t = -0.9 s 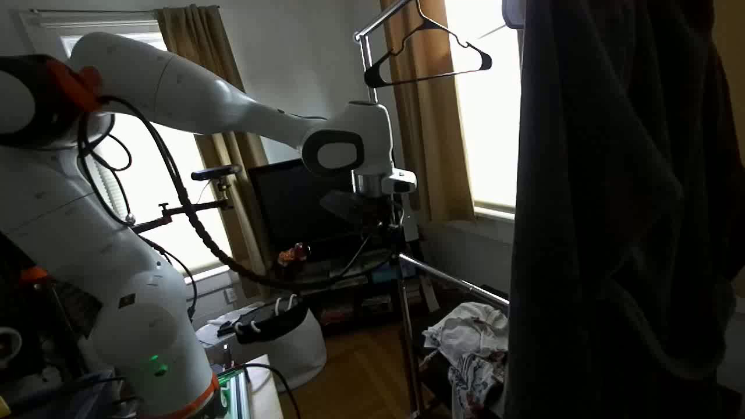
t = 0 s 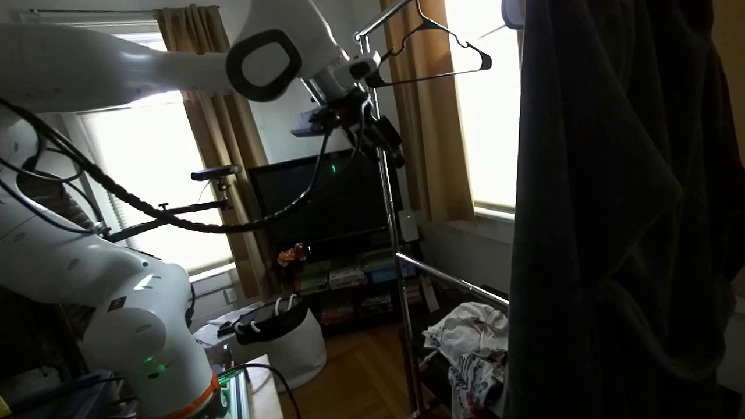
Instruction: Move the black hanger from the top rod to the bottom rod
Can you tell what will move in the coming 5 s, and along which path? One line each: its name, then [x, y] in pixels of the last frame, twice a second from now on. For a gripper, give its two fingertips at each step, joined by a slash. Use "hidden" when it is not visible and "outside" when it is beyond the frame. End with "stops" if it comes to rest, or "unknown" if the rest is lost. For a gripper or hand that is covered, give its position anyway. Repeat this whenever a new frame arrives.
black hanger: [426, 51] [426, 51] [426, 51] [426, 51] [426, 50] [428, 33] [413, 27] [375, 47] [379, 99] [380, 149] [375, 198]
gripper: [401, 160]/[377, 159] [382, 71]/[360, 80] [375, 62]/[350, 70] [389, 76]/[371, 84] [394, 78]/[389, 81] [391, 63]/[389, 65] [378, 49]/[376, 50] [352, 60]/[351, 61] [360, 118]/[358, 119] [379, 172]/[377, 173] [356, 205]/[354, 205]

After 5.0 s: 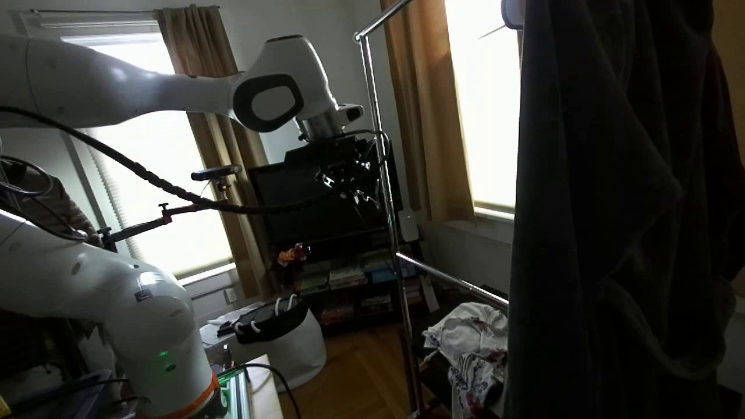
black hanger: [375, 198] [374, 217] [370, 233] [362, 240] [366, 240] [369, 238] [372, 243] [376, 248] [377, 248] [377, 249] [399, 251]
gripper: [356, 205]/[354, 205] [354, 217]/[352, 217] [352, 229]/[350, 229] [335, 238]/[334, 237] [337, 229]/[337, 228] [343, 231]/[342, 231] [343, 240]/[342, 239] [349, 248]/[348, 248] stops

